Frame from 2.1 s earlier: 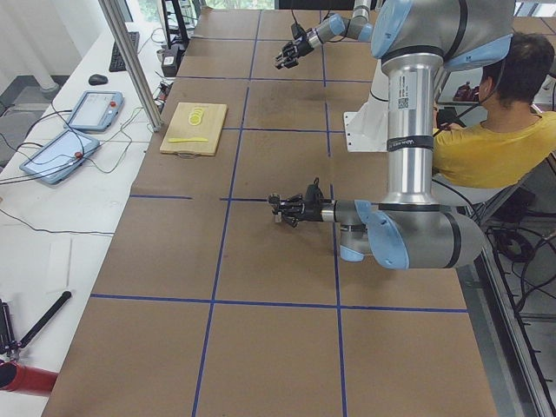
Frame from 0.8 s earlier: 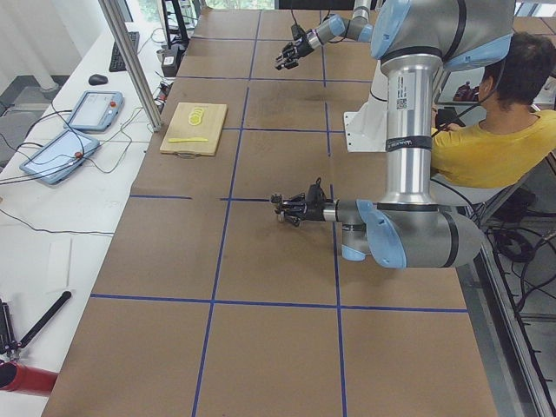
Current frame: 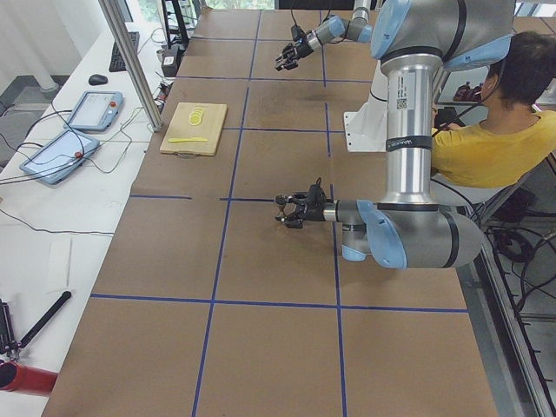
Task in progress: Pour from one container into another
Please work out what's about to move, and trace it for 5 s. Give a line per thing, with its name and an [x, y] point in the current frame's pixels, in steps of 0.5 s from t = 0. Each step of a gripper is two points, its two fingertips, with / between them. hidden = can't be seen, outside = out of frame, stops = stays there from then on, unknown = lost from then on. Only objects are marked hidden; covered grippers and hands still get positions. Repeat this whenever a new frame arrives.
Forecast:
robot's left gripper: [276, 216]/[281, 202] [283, 221]/[292, 203] [302, 239]/[314, 220] [295, 265]/[310, 246] [239, 268]/[256, 249] [203, 257]/[221, 235] [207, 263]/[216, 234] [213, 262]/[220, 232] [217, 259]/[224, 229] stops
robot's right gripper: [277, 68]/[276, 61] [277, 68]/[276, 61] [277, 67]/[276, 61] [276, 66]/[274, 59] [272, 62]/[271, 55] [271, 61]/[270, 54] [273, 65]/[272, 60] [276, 69]/[275, 64] [280, 74]/[279, 69] [283, 76]/[281, 71] [285, 77]/[283, 69]

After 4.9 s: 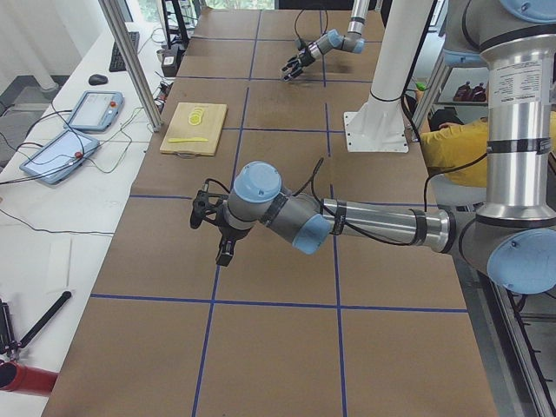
robot's left gripper: [220, 259]/[227, 230] [221, 261]/[228, 231] [223, 263]/[230, 233] [225, 266]/[233, 236] [225, 265]/[233, 235] [232, 275]/[240, 246] [243, 276]/[249, 246] [269, 300]/[275, 269] [257, 292]/[266, 262] [257, 285]/[266, 255] [262, 291]/[272, 261]
robot's right gripper: [284, 77]/[282, 69] [292, 77]/[289, 69] [304, 66]/[300, 59] [289, 40]/[286, 34] [267, 12]/[264, 4] outside outside outside outside stops

